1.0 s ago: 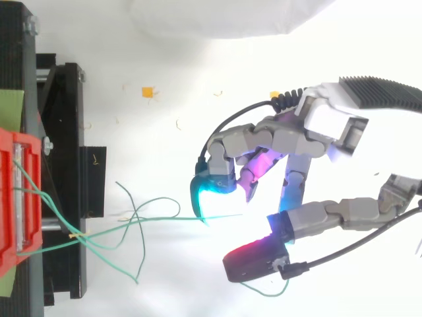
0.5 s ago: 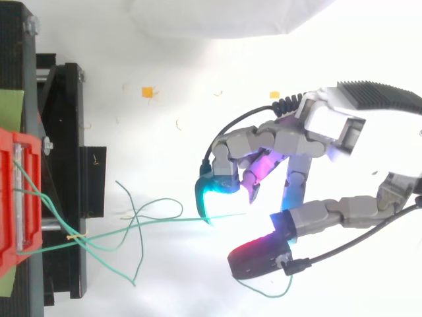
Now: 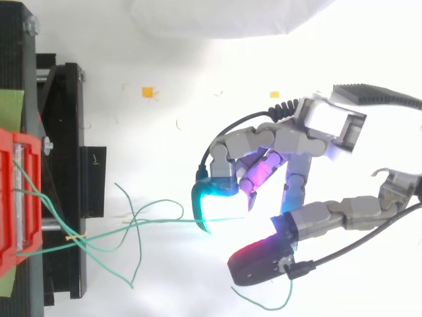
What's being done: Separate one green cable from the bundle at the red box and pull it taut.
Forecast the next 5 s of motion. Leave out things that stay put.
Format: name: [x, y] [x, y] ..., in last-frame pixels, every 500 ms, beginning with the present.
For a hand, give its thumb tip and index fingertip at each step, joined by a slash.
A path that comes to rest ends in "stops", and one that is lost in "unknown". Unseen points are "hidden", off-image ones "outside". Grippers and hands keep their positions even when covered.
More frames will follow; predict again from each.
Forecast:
green cable: [181, 221] [174, 218] [168, 212] [168, 211] [168, 210] [166, 211] [165, 213] [165, 215] [171, 227] [177, 232] [185, 235]
robot hand: [229, 261]/[212, 231] [243, 283]/[212, 239] [248, 290]/[212, 241] [247, 294]/[211, 242] [252, 307]/[211, 242] [233, 274]/[209, 241] [232, 276]/[208, 241] [232, 277]/[208, 242] [240, 268]/[218, 238] [248, 269]/[228, 241] [271, 272]/[248, 243]

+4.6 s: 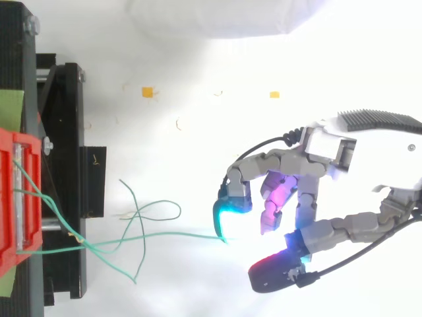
green cable: [178, 233] [187, 236] [196, 239] [208, 234] [211, 234] stops
robot hand: [250, 270]/[229, 242] [277, 272]/[253, 244] [303, 274]/[276, 245] [330, 267]/[301, 239] [338, 269]/[307, 240] [342, 274]/[308, 244] [344, 277]/[309, 246] stops

